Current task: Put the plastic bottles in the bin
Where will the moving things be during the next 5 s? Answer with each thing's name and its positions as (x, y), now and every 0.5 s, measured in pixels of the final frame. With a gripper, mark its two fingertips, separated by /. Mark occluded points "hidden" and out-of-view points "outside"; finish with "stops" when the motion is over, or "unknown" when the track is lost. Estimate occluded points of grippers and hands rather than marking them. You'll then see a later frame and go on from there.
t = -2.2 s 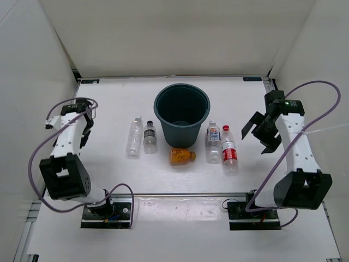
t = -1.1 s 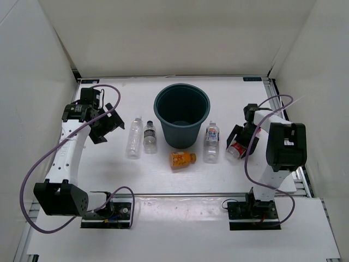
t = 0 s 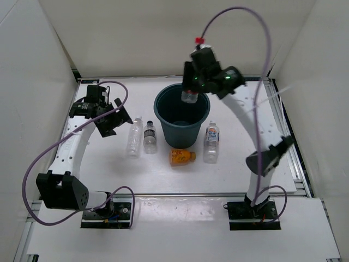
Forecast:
red-label bottle with red cap: (194, 74) (183, 119) (181, 121) (181, 121) (181, 121) (183, 121) (186, 121) (187, 121) (187, 121) (191, 119) (194, 117)
tall clear unlabelled bottle: (134, 138) (135, 137) (137, 139) (130, 112) (153, 94) (183, 108) (176, 110) (173, 111) (173, 111) (183, 107) (182, 107)
blue-and-orange-label bottle with white cap: (212, 142) (212, 142) (212, 142) (212, 142) (212, 142) (212, 143) (214, 143) (221, 119) (206, 91) (173, 110) (176, 116)
robot's left gripper: (116, 133)/(132, 122) (127, 126)/(142, 119) (128, 139)/(144, 134) (127, 136)/(138, 132) (159, 73)/(172, 70) (171, 86)/(191, 85) (129, 96)/(150, 92) (123, 130)/(141, 123) (131, 132)/(146, 124) (143, 130)/(158, 124) (152, 136)/(165, 131)
robot's right gripper: (184, 86)/(197, 87) (191, 90)/(213, 93) (194, 101)/(216, 102) (197, 101)/(218, 102) (210, 110)/(230, 117) (214, 127)/(231, 136) (205, 141)/(220, 148) (219, 133)/(230, 140) (192, 73)/(207, 79) (207, 84)/(226, 91) (211, 91)/(231, 97)

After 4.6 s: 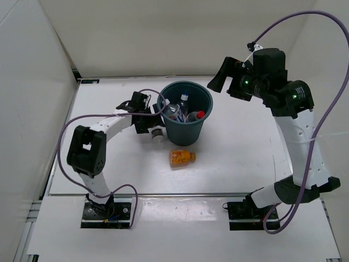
blue-and-orange-label bottle with white cap: (173, 112) (176, 117) (178, 120) (178, 119) (177, 119) (177, 119) (177, 119) (177, 119) (177, 119) hidden hidden
small black-label bottle: (156, 132) (149, 133) (142, 101) (175, 98) (188, 108) (188, 108) (188, 108) (188, 108) (188, 108) (186, 108) (184, 107)
orange bottle: (182, 157) (182, 157) (182, 157) (182, 157) (182, 157) (182, 157) (182, 157) hidden (184, 165) (180, 136) (181, 114)
robot's left gripper: (149, 131)/(163, 126) (157, 136)/(164, 133) (135, 103)/(144, 98) (175, 84)/(190, 82) (127, 89)/(146, 81) (102, 137)/(119, 126) (103, 144)/(120, 134) (103, 151)/(120, 141) (101, 152)/(118, 143) (100, 152)/(118, 143) (97, 154)/(114, 144)
robot's right gripper: (209, 85)/(228, 91) (211, 93)/(231, 99) (213, 99)/(232, 105) (222, 104)/(240, 114) (203, 126)/(221, 123) (172, 170)/(178, 149) (175, 167)/(180, 149) (178, 166)/(184, 151) (174, 174)/(180, 162) (177, 95)/(192, 86) (190, 100)/(211, 95)

